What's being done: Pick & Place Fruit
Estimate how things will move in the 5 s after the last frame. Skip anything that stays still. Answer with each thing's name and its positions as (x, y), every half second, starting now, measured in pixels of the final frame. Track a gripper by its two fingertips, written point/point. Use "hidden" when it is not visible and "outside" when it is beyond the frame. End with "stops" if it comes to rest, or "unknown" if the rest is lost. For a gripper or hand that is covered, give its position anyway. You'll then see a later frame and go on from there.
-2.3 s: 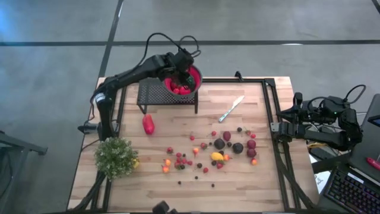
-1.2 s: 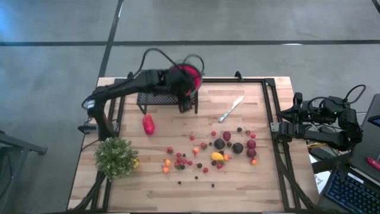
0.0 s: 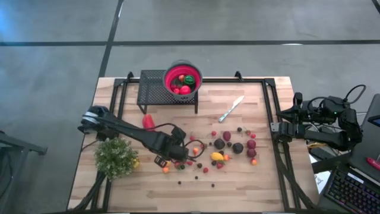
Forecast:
robot's left gripper: (178, 144)/(174, 152) (179, 150)/(175, 157) (176, 152)/(172, 158) (175, 153)/(171, 159) (174, 154)/(171, 158) (173, 155)/(172, 156) (176, 151)/(176, 152) (192, 134)/(192, 134) (201, 100)/(201, 101) (193, 70)/(193, 70) (183, 67)/(183, 68)

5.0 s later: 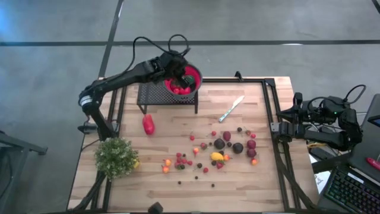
robot's left gripper: (183, 67)/(183, 68) (183, 71)/(184, 71) (182, 68)/(186, 74) (183, 68)/(186, 75) (192, 91)/(194, 98) (192, 127)/(191, 134) (186, 146)/(183, 153) (183, 154)/(180, 162) (180, 158)/(178, 166) (174, 159)/(172, 167) (173, 159)/(170, 166)

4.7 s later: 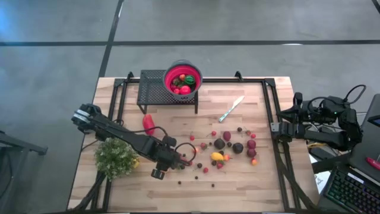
robot's left gripper: (173, 159)/(170, 166) (173, 159)/(171, 166) (173, 158)/(170, 168) (171, 163)/(167, 173) (173, 165)/(168, 175) (174, 166)/(169, 175) (172, 167)/(166, 176) (171, 168)/(165, 177) stops

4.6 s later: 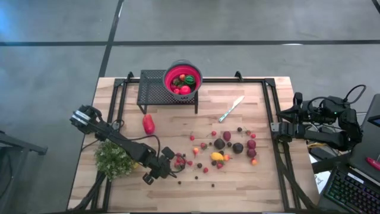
yellow-orange cherry: hidden hidden hidden (198, 115) (194, 75) (183, 73) (182, 78) (181, 81) stops
robot's left gripper: (170, 170)/(166, 176) (171, 171)/(167, 176) (187, 159)/(185, 165) (201, 104)/(203, 110) (188, 68)/(192, 73) (179, 70)/(183, 74) (178, 72)/(183, 77) (183, 71)/(187, 80) (189, 96)/(190, 108) (188, 127)/(185, 137) (179, 146)/(175, 156)

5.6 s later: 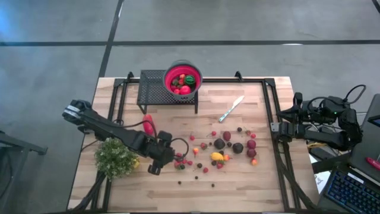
yellow-orange cherry: hidden hidden hidden hidden hidden hidden hidden hidden (186, 112) (178, 75) (179, 77)
robot's left gripper: (172, 152)/(168, 162) (171, 157)/(168, 166) (171, 157)/(167, 166) (172, 158)/(167, 166) (175, 160)/(171, 168) (172, 160)/(169, 167) (171, 158)/(168, 165) (178, 153)/(177, 158) (187, 107)/(189, 113) (176, 71)/(180, 75) (177, 72)/(181, 76)

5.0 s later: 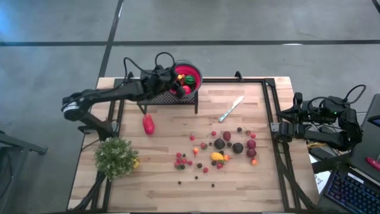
dark blackberry: (182, 167) (182, 167) (182, 167) (182, 167) (182, 167) hidden hidden hidden hidden (208, 201) (211, 201)
robot's left gripper: (177, 72)/(181, 76) (175, 67)/(181, 72) (182, 71)/(188, 79) (189, 114)/(189, 124) (186, 149)/(183, 158) (186, 166)/(181, 173) (185, 168)/(181, 174) (184, 167)/(182, 171) (181, 167)/(181, 168) (183, 157)/(183, 157) (192, 108)/(192, 108)

